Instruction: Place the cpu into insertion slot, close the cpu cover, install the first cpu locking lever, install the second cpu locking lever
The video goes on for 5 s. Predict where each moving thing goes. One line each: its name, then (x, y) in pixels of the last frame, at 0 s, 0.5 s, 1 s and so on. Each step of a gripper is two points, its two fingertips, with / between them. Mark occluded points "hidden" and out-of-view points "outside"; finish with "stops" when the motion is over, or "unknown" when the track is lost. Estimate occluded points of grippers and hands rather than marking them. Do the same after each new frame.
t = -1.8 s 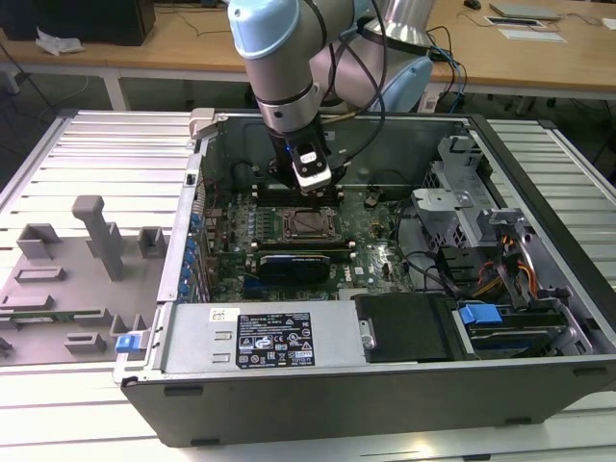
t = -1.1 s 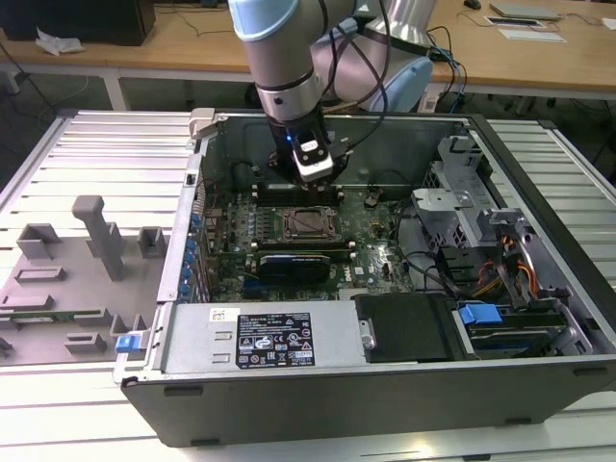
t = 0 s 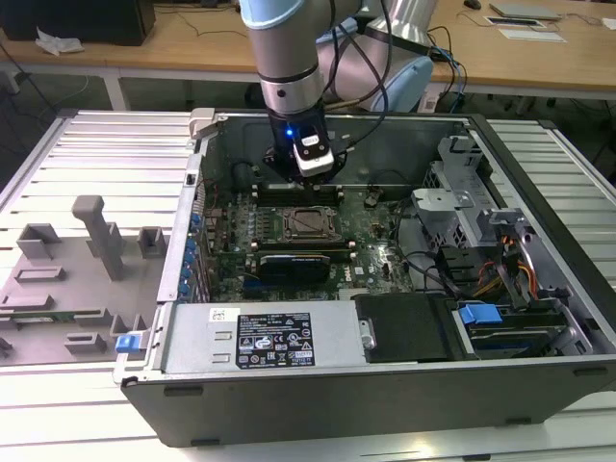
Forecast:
gripper: (312, 199)/(312, 199) (303, 201)/(303, 201) (303, 201)/(303, 201) (303, 204)/(303, 204) (304, 208)/(303, 208) (306, 209)/(305, 209) (312, 209)/(311, 209) (312, 210)/(311, 210) (312, 215)/(312, 215) stops

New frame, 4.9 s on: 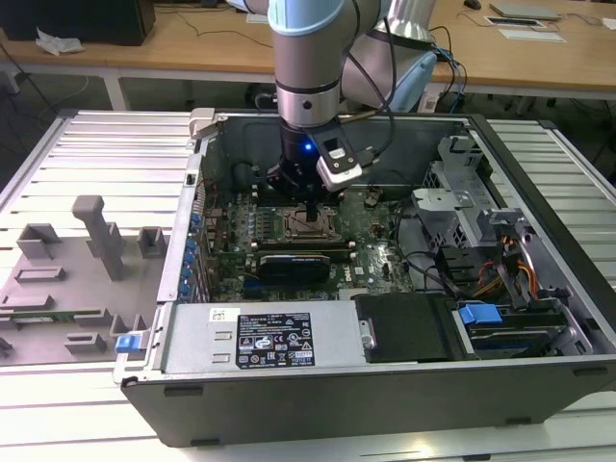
gripper: (312, 219)/(312, 219) (312, 216)/(312, 216) (313, 208)/(313, 208) (313, 205)/(313, 205) (313, 205)/(313, 205) (313, 205)/(313, 205) (313, 205)/(313, 205) (313, 205)/(313, 205) (313, 207)/(313, 207) stops

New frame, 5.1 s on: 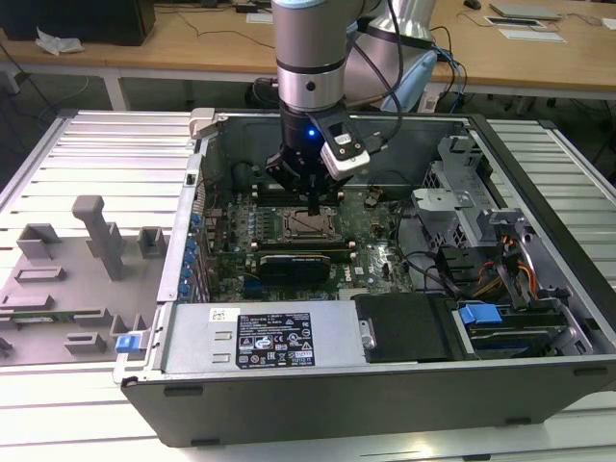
gripper: (314, 212)/(314, 212) (314, 216)/(314, 216) (315, 218)/(314, 218) (315, 222)/(315, 222) (316, 226)/(315, 226) (316, 226)/(315, 226) (313, 226)/(312, 226) (308, 227)/(307, 227) (305, 229)/(305, 229) (301, 229)/(301, 229) (298, 231)/(298, 231)

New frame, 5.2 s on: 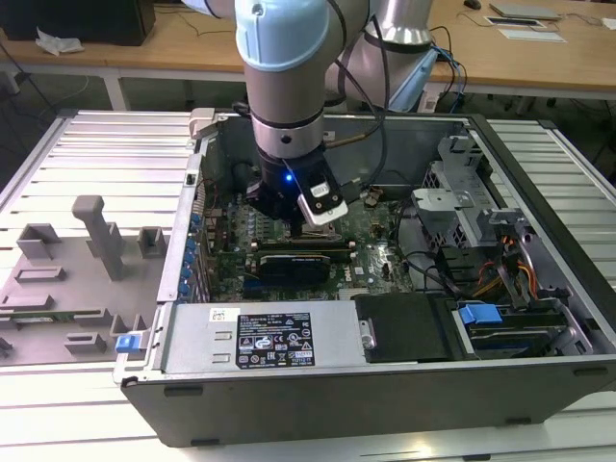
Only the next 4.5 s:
gripper: (297, 232)/(296, 232) (292, 232)/(291, 232) (290, 233)/(290, 233) (288, 237)/(287, 237) (284, 239)/(284, 239) stops

